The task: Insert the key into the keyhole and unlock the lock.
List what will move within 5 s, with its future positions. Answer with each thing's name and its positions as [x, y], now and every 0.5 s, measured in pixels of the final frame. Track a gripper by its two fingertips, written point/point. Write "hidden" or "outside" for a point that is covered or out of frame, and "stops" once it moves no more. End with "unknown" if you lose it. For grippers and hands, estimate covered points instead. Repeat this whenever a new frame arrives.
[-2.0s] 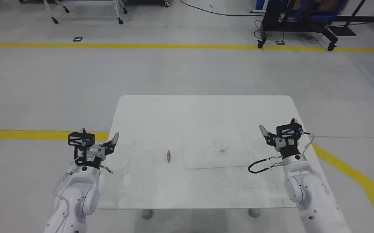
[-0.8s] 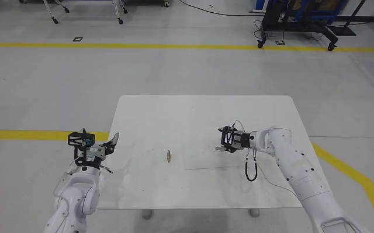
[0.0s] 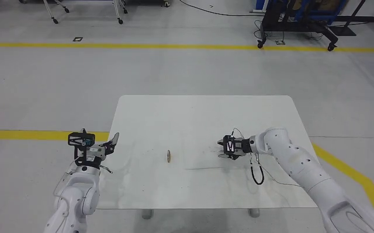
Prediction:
small silver key: [221, 151] [221, 149] [223, 141] [221, 139] [218, 134] [215, 129] [209, 128] [194, 135] [192, 133] [191, 134] [189, 140]
robot's left gripper: [83, 130]/[121, 134] [84, 130]/[121, 134] [84, 130]/[121, 134] [84, 130]/[121, 134] [84, 130]/[121, 134] [141, 129]/[162, 146] [171, 135]/[181, 149] [188, 138]/[189, 154] [191, 137]/[192, 145] [192, 140]/[192, 141] [189, 137]/[189, 138]
robot's right gripper: [219, 159]/[219, 142] [219, 149]/[219, 149] [221, 141]/[221, 140] [219, 134]/[219, 134] [222, 126]/[222, 126] [220, 127]/[220, 126] [216, 123]/[216, 123] [196, 129]/[196, 129] [194, 128]/[194, 128] [193, 130]/[193, 130] [194, 133]/[192, 129]

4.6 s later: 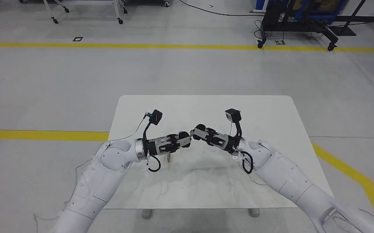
small silver key: [191, 135] [188, 141] [186, 148] [189, 156] [189, 157] [191, 157] [202, 146] [211, 137] stops
robot's left gripper: [192, 139]/[192, 139] [187, 138]/[187, 138] [182, 149]/[182, 149] [187, 158]/[187, 158] [188, 159]/[188, 159] [189, 158]/[189, 159] [185, 150]/[187, 155] [154, 137]/[174, 155] [160, 148]/[179, 158] [167, 151]/[171, 153] [168, 152]/[168, 152]
robot's right gripper: [193, 130]/[193, 130] [196, 135]/[192, 128] [195, 148]/[198, 130] [193, 159]/[194, 145] [190, 159]/[190, 152] [189, 157]/[189, 157] [193, 154]/[193, 154] [215, 135]/[215, 134] stops

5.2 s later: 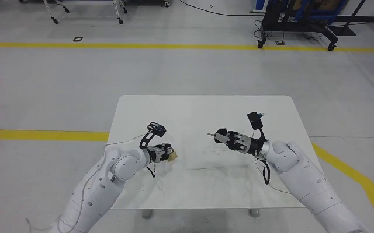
small silver key: [212, 135] [212, 131] [210, 122] [210, 115] [216, 114] [222, 114] [227, 114] [225, 117] [220, 120] [215, 121] [215, 120]
brass padlock: [171, 154] [178, 149] [180, 137] [183, 126] [191, 121] [198, 116] [205, 111] [205, 111] [206, 113] stops
robot's left gripper: [171, 149]/[172, 150] [177, 144]/[178, 144] [182, 129]/[182, 129] [191, 124]/[191, 123] [197, 115]/[197, 114] [199, 118]/[199, 118] [208, 107]/[208, 107] [208, 107]/[208, 107] [208, 110]/[208, 110] stops
robot's right gripper: [214, 135]/[214, 135] [213, 131]/[213, 131] [214, 123]/[214, 122] [210, 114]/[210, 114] [208, 116]/[208, 116] [212, 111]/[212, 111] [228, 116]/[227, 116] [228, 116]/[228, 116] [222, 120]/[222, 120] [217, 119]/[217, 120] [216, 120]/[216, 120]

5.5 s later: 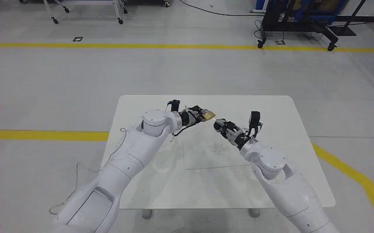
brass padlock: [207, 115] [208, 115] [208, 116] [208, 110] [211, 109] stops
robot's left gripper: [208, 111]/[208, 111] [209, 112]/[209, 112] [209, 114]/[209, 113] [208, 107]/[208, 107] [212, 104]/[212, 103] [214, 108]/[214, 107] [215, 109]/[215, 109] [216, 111]/[216, 110] [217, 112]/[217, 111] [215, 105]/[215, 104] [215, 106]/[215, 105]
robot's right gripper: [216, 119]/[216, 119] [215, 119]/[215, 119] [213, 116]/[213, 120] [213, 119]/[213, 124] [218, 119]/[212, 131] [223, 119]/[222, 119] [222, 115]/[222, 115] [222, 111]/[222, 111] [222, 109]/[222, 109] [223, 115]/[220, 119] [220, 115]/[216, 120]

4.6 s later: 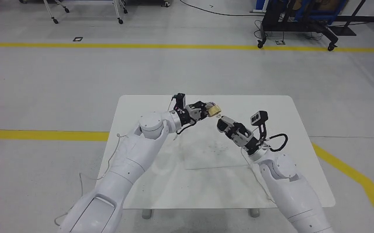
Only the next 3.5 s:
small silver key: [217, 114] [217, 115] [218, 116] [220, 117] [220, 122] [220, 127] [216, 135] [206, 149]
brass padlock: [213, 109] [213, 110] [214, 110] [215, 111] [215, 115] [215, 120] [212, 128] [204, 142]
robot's left gripper: [215, 105]/[215, 105] [215, 106]/[215, 106] [216, 106]/[216, 106] [216, 105]/[216, 105] [216, 105]/[216, 104] [214, 104]/[214, 104] [213, 128]/[213, 128] [203, 139]/[221, 132]
robot's right gripper: [223, 115]/[219, 119] [219, 115]/[216, 121] [217, 118]/[217, 118] [224, 114]/[224, 114] [224, 113]/[224, 113] [239, 105]/[226, 121] [275, 102]/[250, 120] [272, 102]/[249, 120]

